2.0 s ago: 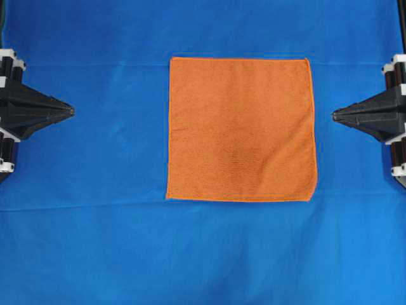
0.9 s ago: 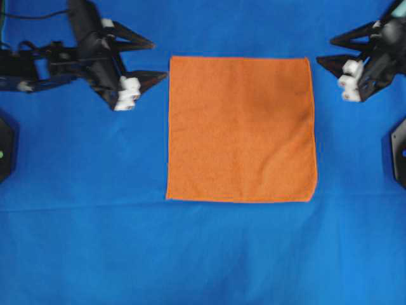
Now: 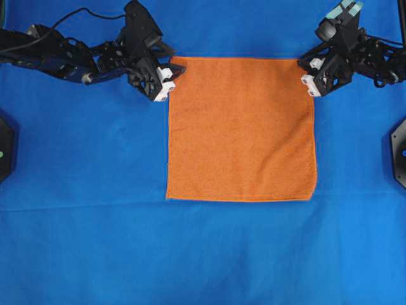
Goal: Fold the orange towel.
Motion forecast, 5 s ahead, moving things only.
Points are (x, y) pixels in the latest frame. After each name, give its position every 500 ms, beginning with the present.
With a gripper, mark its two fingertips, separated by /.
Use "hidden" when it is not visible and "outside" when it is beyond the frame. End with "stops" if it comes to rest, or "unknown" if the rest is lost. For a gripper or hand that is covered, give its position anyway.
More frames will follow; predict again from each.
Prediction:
orange towel: (242, 130) (242, 130) (242, 127) (243, 141) (243, 154) (242, 165) (242, 165) (244, 167) (244, 167) (244, 167) (244, 163)
robot's left gripper: (178, 51)/(188, 69) (183, 64)/(184, 66) (183, 59)/(184, 61) (185, 79)/(186, 82) (182, 138)/(182, 141) (174, 189)/(174, 192) (177, 185)/(176, 189) (178, 165)/(174, 198) (177, 135)/(177, 166) (179, 125)/(181, 154) (178, 133)/(179, 144)
robot's right gripper: (295, 66)/(310, 50) (299, 62)/(306, 54) (302, 54)/(309, 46) (304, 74)/(311, 65) (311, 134)/(315, 124) (316, 173)/(318, 162) (314, 175)/(316, 164) (311, 184)/(316, 150) (310, 148)/(321, 116) (296, 141)/(309, 111) (302, 134)/(308, 119)

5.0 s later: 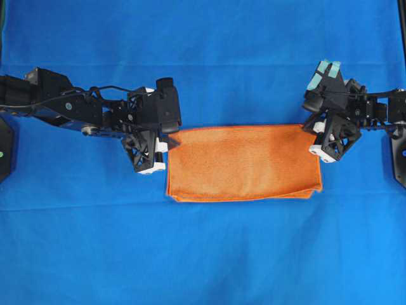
orange towel: (244, 163) (242, 160) (245, 138) (252, 127) (258, 112) (262, 94) (285, 100) (307, 106) (302, 114) (283, 123) (268, 130)
robot's left gripper: (178, 133)/(179, 144) (176, 133)/(176, 136) (175, 119)/(176, 122) (176, 117)/(177, 120) (210, 137)/(210, 140) (264, 156)/(264, 160) (284, 159)/(283, 163) (335, 176)/(334, 180) (288, 188)/(287, 192) (253, 194)/(253, 197) (255, 186)/(252, 215)
robot's right gripper: (302, 134)/(308, 119) (302, 129)/(306, 119) (316, 111)/(321, 100) (323, 103)/(328, 91) (310, 56)/(317, 46) (265, 11)/outside (269, 11)/outside (318, 22)/(326, 10) (273, 44)/(279, 33) (245, 55)/(250, 44) (235, 68)/(246, 40)

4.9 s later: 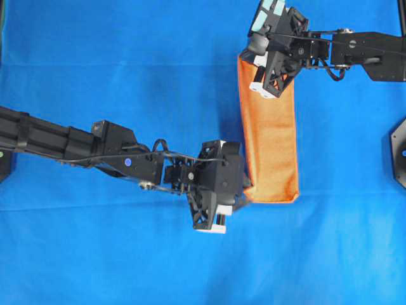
orange towel: (269, 130) (265, 130) (261, 130) (259, 130) (259, 130) (259, 129) (259, 127) (260, 125) stops
robot's left gripper: (254, 191)/(253, 204) (242, 180)/(237, 216) (207, 160)/(202, 199) (166, 110)/(166, 150) (129, 107)/(128, 146) (168, 84)/(172, 121) (210, 45)/(222, 75) (223, 36)/(236, 62) (229, 51)/(231, 56) (230, 52)/(231, 54) (233, 48)/(234, 51)
robot's right gripper: (239, 61)/(244, 47) (236, 70)/(249, 35) (273, 75)/(287, 35) (318, 103)/(330, 65) (321, 117)/(330, 79) (318, 84)/(335, 52) (291, 66)/(312, 41) (276, 72)/(295, 50) (280, 67)/(287, 59) (279, 66)/(286, 58) (288, 55)/(296, 46)

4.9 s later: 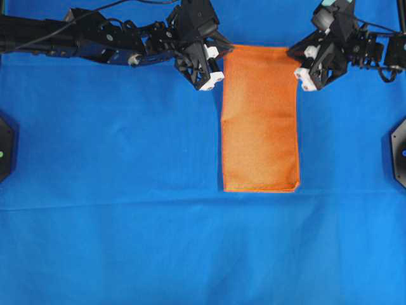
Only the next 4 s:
orange towel: (260, 119) (260, 134) (261, 149) (261, 155) stops
robot's left gripper: (234, 45)/(235, 48) (234, 66)/(235, 69) (232, 136)/(233, 140) (227, 170)/(227, 174) (232, 177)/(232, 180) (233, 160)/(230, 195) (209, 145)/(205, 187) (143, 128)/(137, 174) (74, 121)/(66, 165)
robot's right gripper: (288, 55)/(295, 46) (286, 70)/(293, 60) (289, 131)/(294, 119) (285, 164)/(288, 152) (283, 168)/(286, 156) (279, 184)/(287, 149) (304, 161)/(311, 122) (341, 139)/(346, 96) (352, 139)/(356, 97)

